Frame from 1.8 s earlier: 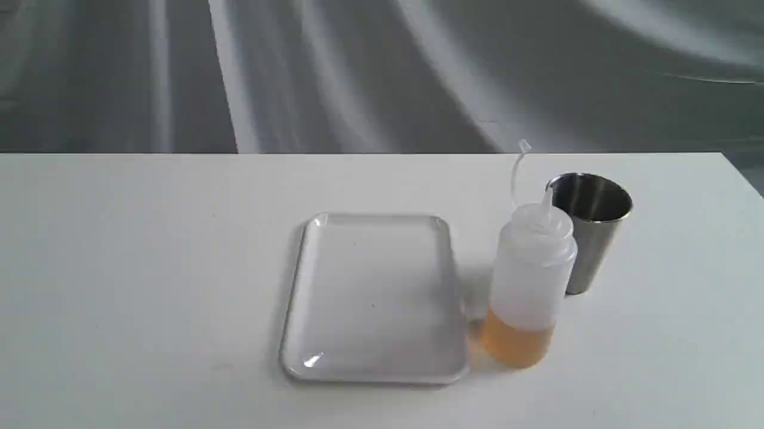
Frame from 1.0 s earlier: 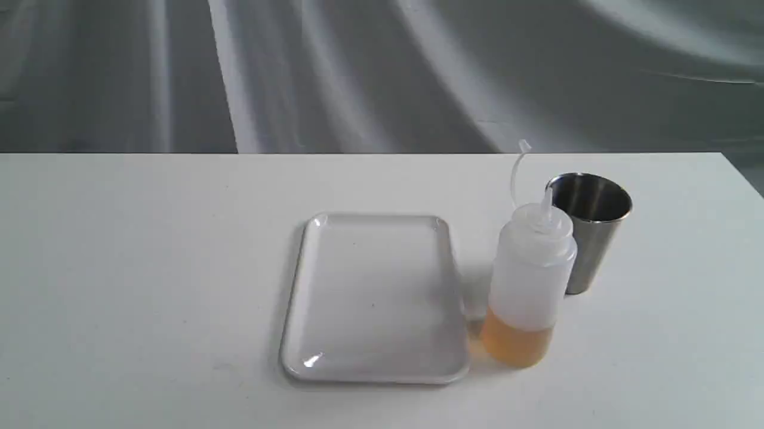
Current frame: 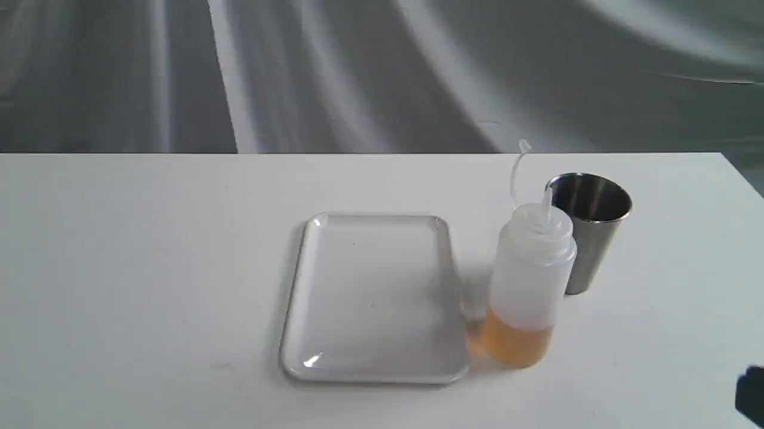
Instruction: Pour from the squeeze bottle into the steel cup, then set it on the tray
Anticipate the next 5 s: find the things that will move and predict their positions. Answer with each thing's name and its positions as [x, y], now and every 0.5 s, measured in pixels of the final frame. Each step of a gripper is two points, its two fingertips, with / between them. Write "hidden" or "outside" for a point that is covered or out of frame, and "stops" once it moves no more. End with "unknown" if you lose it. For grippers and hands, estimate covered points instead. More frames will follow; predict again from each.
robot's right gripper: [749, 384]/[749, 384] [599, 252]/[599, 252] [561, 228]/[561, 228] [571, 343]/[571, 343] [638, 360]/[638, 360] [605, 357]/[605, 357] [606, 369]/[606, 369] [589, 372]/[623, 363] [530, 342]/[629, 317] [502, 321]/[597, 299] [469, 305]/[556, 285]

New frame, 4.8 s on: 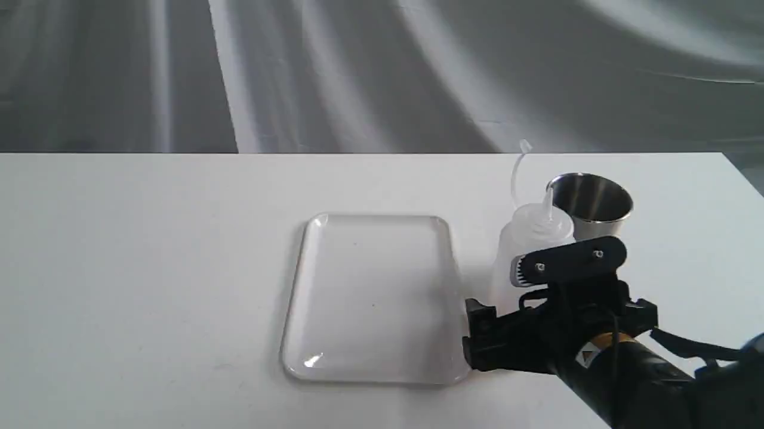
translucent squeeze bottle with amber liquid: [529, 284] [526, 283] [522, 283] [524, 271] [527, 258] [666, 269] hidden hidden [746, 116] [739, 122] [735, 131]
robot's right gripper: [477, 311]/[567, 290] [478, 297]/[565, 280] [482, 289]/[570, 272] [491, 287]/[554, 273] [483, 275]/[548, 262] [559, 285]/[629, 260] outside outside [747, 149]/outside [732, 143]/outside [720, 177]/outside

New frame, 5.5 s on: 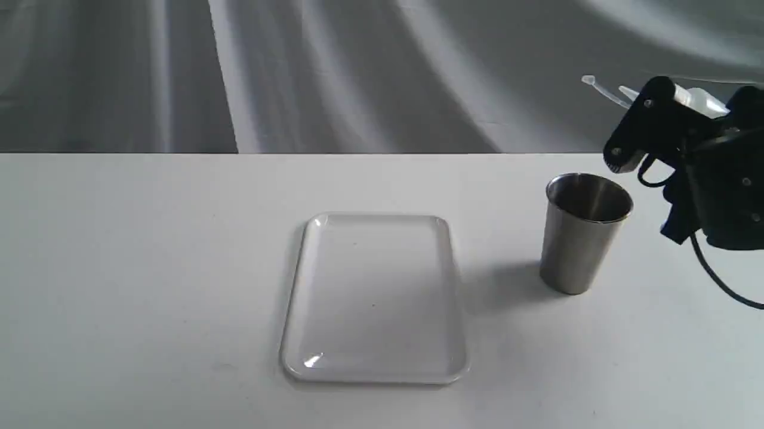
translucent squeeze bottle with amber liquid: [731, 141] [735, 133] [737, 131] [736, 129] [732, 125] [729, 124] [724, 127] [721, 130] stops
robot's right gripper: [701, 175]/[748, 115] [719, 174]/[759, 110] [738, 171]/outside [736, 170]/outside [738, 170]/outside [746, 171]/[759, 100] [753, 170]/[751, 99] [760, 168]/[745, 99] outside/[746, 98] stops

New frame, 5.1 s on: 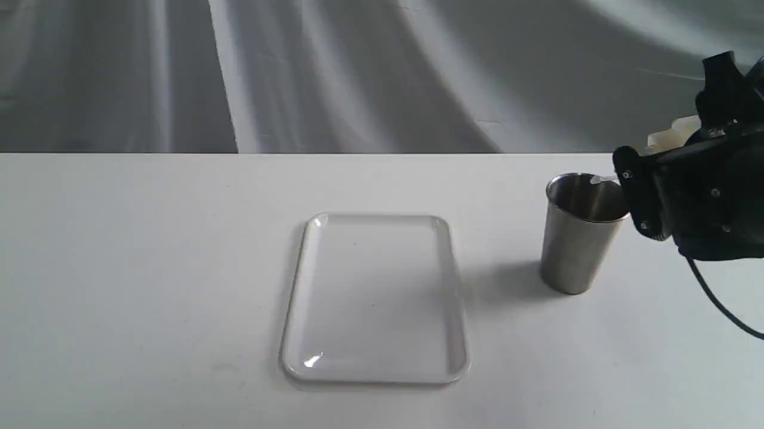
translucent squeeze bottle with amber liquid: [720, 132] [720, 133] [720, 133] [723, 132] [733, 123] [745, 98] [754, 74] hidden [597, 62] [504, 100] [426, 142]
robot's right gripper: outside/[748, 98] outside/[747, 98] outside/[746, 98] outside/[754, 96] outside [742, 160]/outside [738, 82]/outside outside [620, 11]/outside [456, 93]/[519, 71] [366, 198]/[417, 172]

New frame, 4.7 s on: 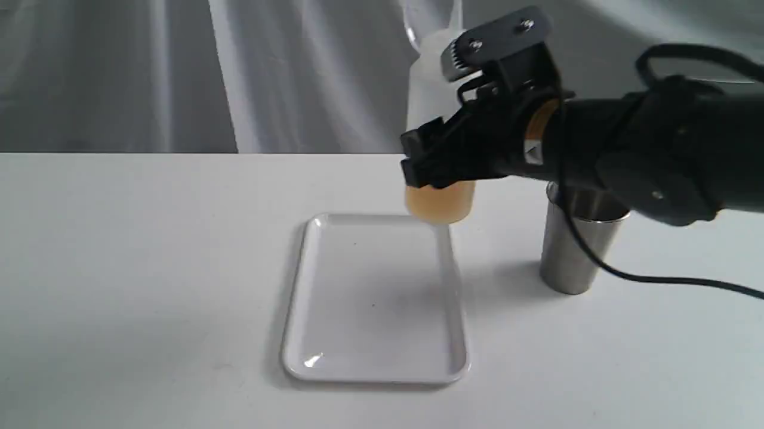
translucent squeeze bottle with amber liquid: [442, 125] [415, 152] [389, 180] [378, 201] [377, 218] [377, 230] [381, 234] [390, 240] stops
robot's right gripper: [404, 145]/[460, 119] [359, 211]/[410, 186] [346, 197]/[395, 173] [344, 220]/[392, 194] [345, 239]/[392, 212] [348, 243]/[395, 215] [353, 248]/[400, 221] [347, 252]/[405, 218] [342, 216]/[411, 179] [370, 159]/[448, 119] [432, 88]/[528, 38]

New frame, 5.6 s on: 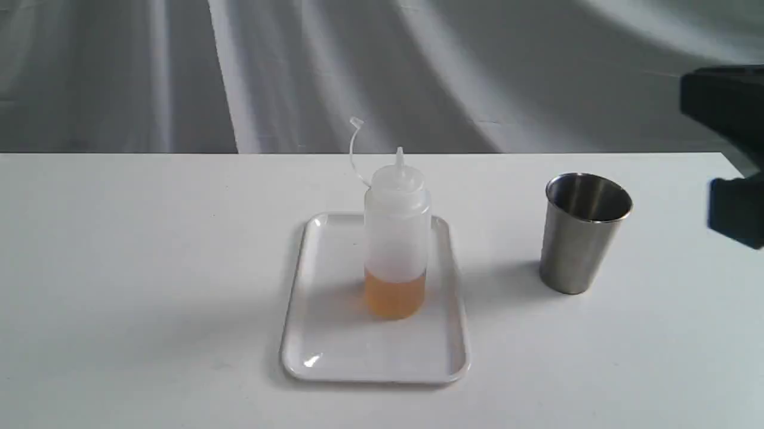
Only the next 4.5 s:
robot's right gripper: [695, 83]/[696, 83] outside outside outside outside outside stops

